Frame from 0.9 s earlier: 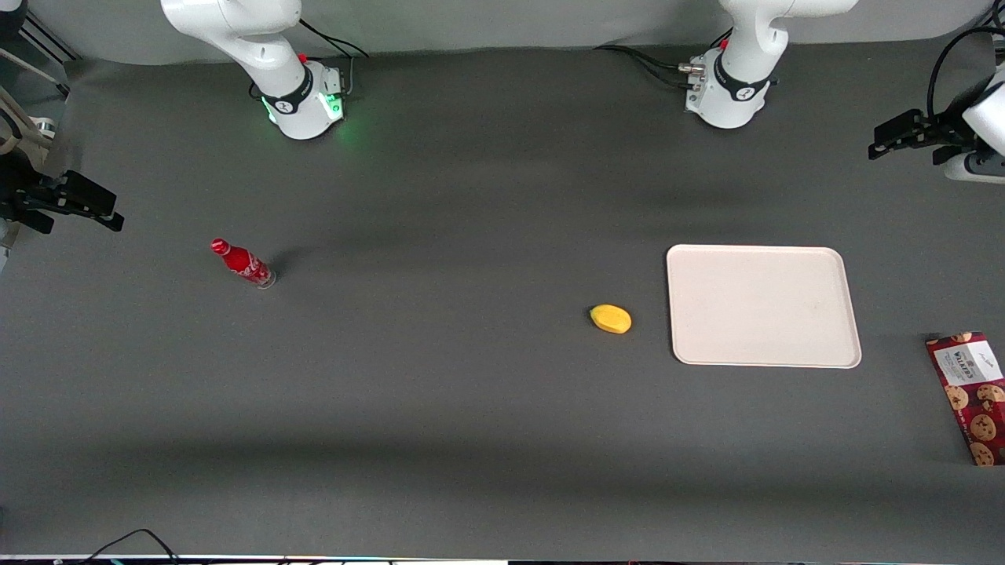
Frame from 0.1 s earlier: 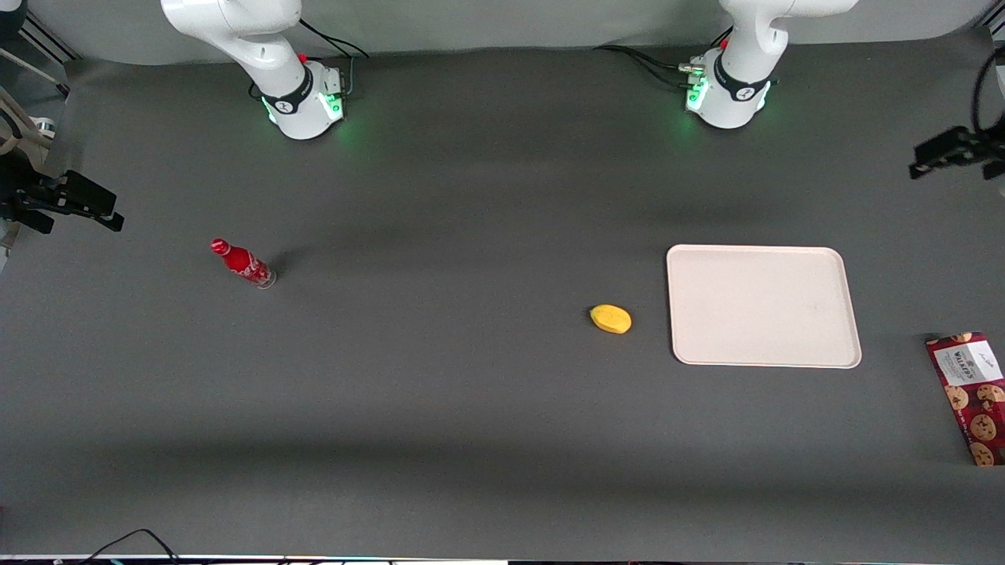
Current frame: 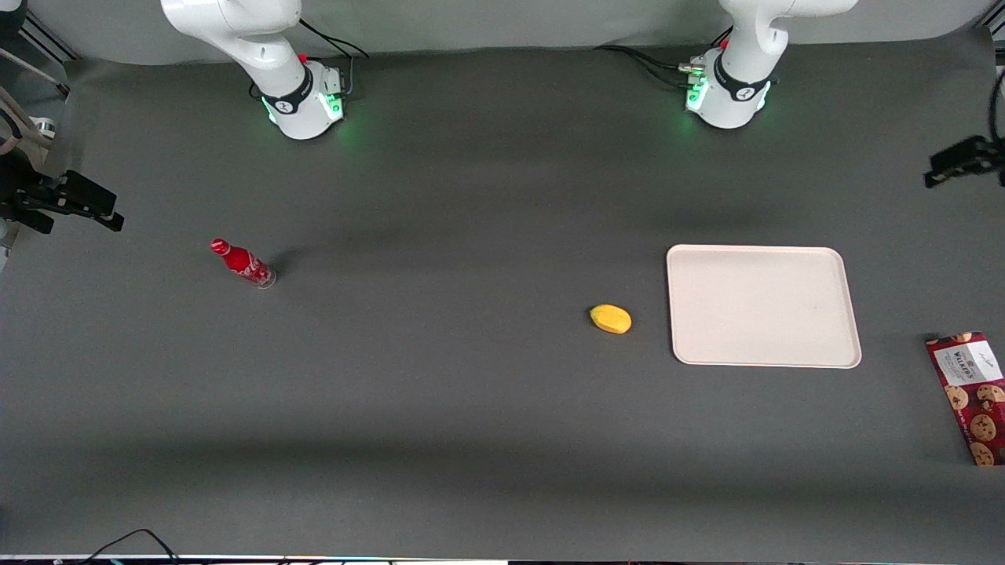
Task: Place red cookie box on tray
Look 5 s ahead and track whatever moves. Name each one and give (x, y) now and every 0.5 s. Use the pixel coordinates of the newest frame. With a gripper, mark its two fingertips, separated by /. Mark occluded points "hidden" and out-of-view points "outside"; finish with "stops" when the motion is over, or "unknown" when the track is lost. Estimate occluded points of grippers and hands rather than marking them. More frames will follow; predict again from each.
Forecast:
red cookie box: (978, 399) (978, 399) (978, 399) (978, 399) (977, 400) (1000, 352) hidden (1003, 220) (956, 242) (892, 271) (840, 295)
gripper: (929, 183)/(999, 181) (1003, 277)/outside (993, 366)/outside (962, 383)/outside (963, 389)/(979, 391) outside outside outside (941, 219)/(950, 219) (855, 266)/(863, 265) (837, 286)/(860, 286)

